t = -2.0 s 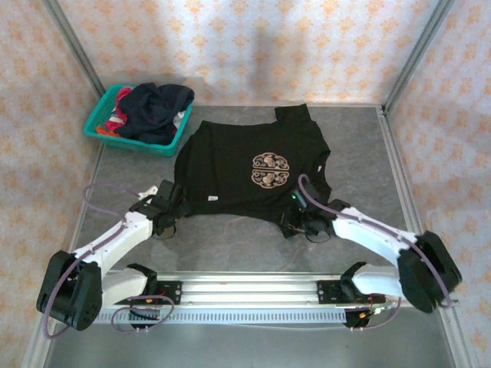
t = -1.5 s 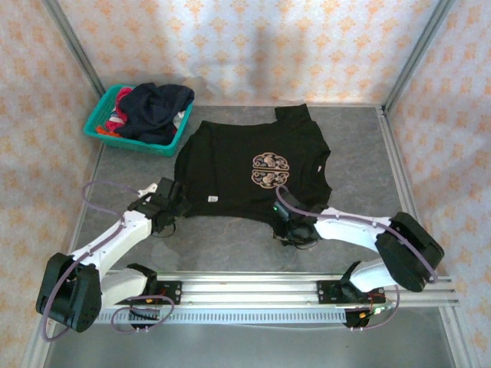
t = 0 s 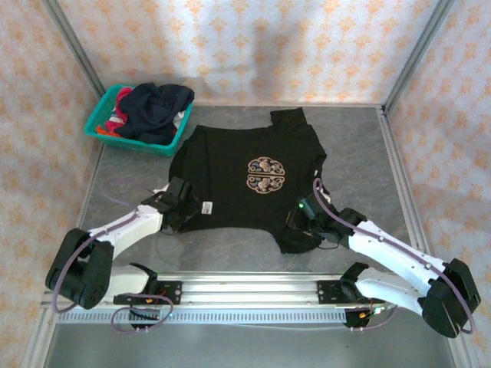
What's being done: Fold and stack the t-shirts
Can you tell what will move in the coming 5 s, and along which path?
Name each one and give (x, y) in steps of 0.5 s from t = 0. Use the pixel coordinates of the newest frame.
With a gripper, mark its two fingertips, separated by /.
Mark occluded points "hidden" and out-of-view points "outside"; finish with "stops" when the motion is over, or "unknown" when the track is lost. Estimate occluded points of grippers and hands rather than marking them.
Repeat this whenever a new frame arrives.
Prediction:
robot's left gripper: (180, 218)/(195, 206) (168, 232)/(180, 218) (177, 229)/(182, 220) (174, 233)/(180, 224) (179, 230)/(183, 223) (181, 227)/(181, 227) stops
robot's right gripper: (293, 219)/(306, 224) (301, 227)/(315, 233) (299, 227)/(313, 234) (299, 229)/(313, 236) (299, 228)/(313, 235) (299, 228)/(313, 235) (308, 236)/(321, 245) (292, 245)/(305, 253) (288, 245)/(296, 250) (288, 239)/(301, 247) (294, 236)/(306, 245)

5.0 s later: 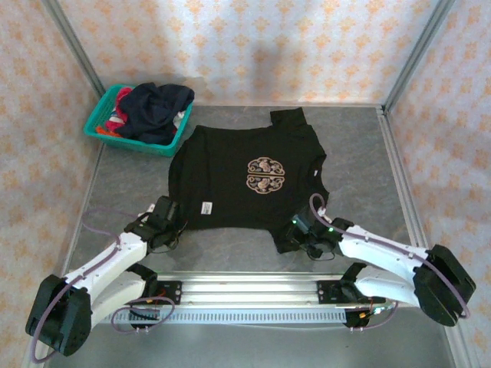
black t-shirt with brain print: (250, 179) (249, 178) (249, 172) (249, 167) (249, 164) (249, 163) stops
robot's left gripper: (180, 226)/(180, 226) (179, 226)/(179, 225) (178, 209)/(178, 209) (180, 193)/(180, 193) (178, 190)/(178, 190) (178, 185)/(178, 184) (182, 179)/(182, 178) (183, 176)/(183, 176) stops
robot's right gripper: (294, 236)/(307, 245) (300, 235)/(300, 235) (305, 206)/(305, 206) (299, 187)/(299, 187) (296, 174)/(296, 174) (293, 164)/(293, 164) (293, 164)/(293, 164) (293, 157)/(293, 157) stops

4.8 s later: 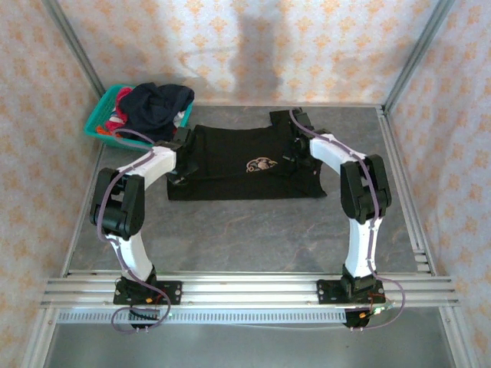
black t-shirt with brain print: (249, 159) (249, 159) (249, 158) (249, 158) (249, 158) (249, 158) (249, 158) (249, 160) (249, 170) (250, 178) (248, 182)
robot's left gripper: (182, 175)/(182, 175) (182, 174)/(182, 173) (178, 179)/(188, 172) (177, 169)/(196, 156) (190, 182)/(209, 171) (190, 186)/(208, 174) (186, 185)/(205, 173) (178, 195)/(198, 184) (171, 209)/(191, 196) (166, 206)/(187, 194) (178, 204)/(198, 194)
robot's right gripper: (292, 159)/(292, 159) (293, 154)/(293, 154) (284, 152)/(299, 158) (285, 154)/(295, 159) (277, 161)/(287, 166) (270, 142)/(279, 148) (276, 137)/(291, 146) (283, 161)/(295, 168) (285, 172)/(297, 178) (286, 180)/(300, 186) (285, 181)/(299, 186)

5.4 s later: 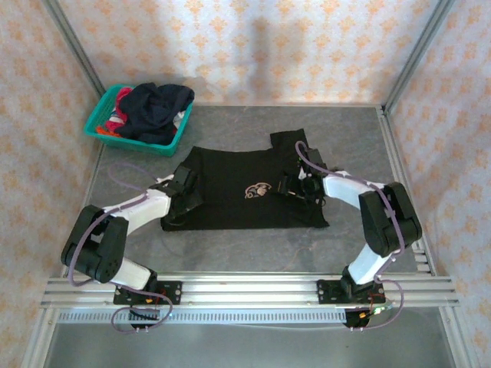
robot's left gripper: (173, 211)/(192, 199) (180, 152)/(200, 143) (191, 147)/(203, 143) (190, 147)/(198, 144) (194, 150)/(195, 150) (192, 148)/(192, 148) (193, 147)/(193, 147) (194, 148)/(195, 148) (195, 151)/(196, 151) (195, 149)/(196, 149) (191, 140)/(192, 140)
robot's right gripper: (283, 190)/(297, 194) (283, 143)/(298, 147) (282, 146)/(297, 151) (284, 152)/(299, 157) (285, 153)/(301, 158) (289, 130)/(302, 135) (273, 128)/(285, 131) (280, 130)/(291, 133) (283, 134)/(285, 134) (284, 134)/(285, 134) (294, 129)/(294, 129)

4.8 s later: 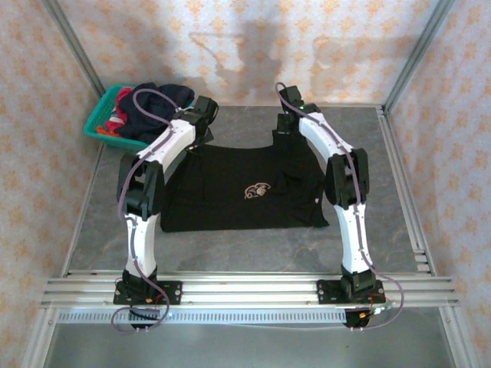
black t-shirt with brain print: (247, 186) (246, 189) (244, 193) (243, 197) (243, 190) stops
robot's left gripper: (194, 141)/(194, 141) (189, 148)/(189, 148) (185, 154)/(186, 153) (183, 164)/(183, 164) (190, 139)/(191, 139) (186, 146)/(197, 143) (186, 141)/(196, 137) (190, 145)/(198, 141) (191, 146)/(197, 143) (194, 145)/(194, 145) (187, 135)/(188, 135)
robot's right gripper: (289, 128)/(289, 128) (296, 142)/(296, 142) (308, 159)/(309, 159) (312, 168)/(312, 168) (308, 159)/(308, 159) (298, 137)/(298, 137) (297, 137)/(297, 137) (297, 143)/(297, 143) (297, 144)/(297, 144) (296, 144)/(296, 144) (300, 135)/(300, 135)

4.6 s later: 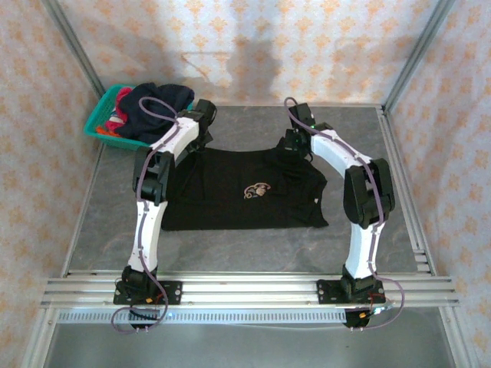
black t-shirt with brain print: (245, 187) (245, 189) (244, 192) (242, 197) (241, 203) (238, 206) (236, 208) (233, 210) (231, 213) (228, 216) (227, 218)
robot's left gripper: (194, 146)/(194, 145) (186, 136)/(186, 135) (176, 156)/(177, 156) (175, 172)/(175, 172) (172, 182)/(173, 182) (169, 197)/(169, 197) (169, 197)/(169, 196) (164, 206)/(165, 206) (167, 178)/(167, 178) (158, 202)/(159, 202) (163, 232)/(163, 232)
robot's right gripper: (296, 143)/(296, 143) (302, 138)/(302, 138) (306, 154)/(306, 154) (311, 183)/(311, 183) (305, 205)/(305, 205) (305, 213)/(305, 213) (303, 213)/(303, 213) (302, 214)/(302, 214) (300, 212)/(300, 212) stops

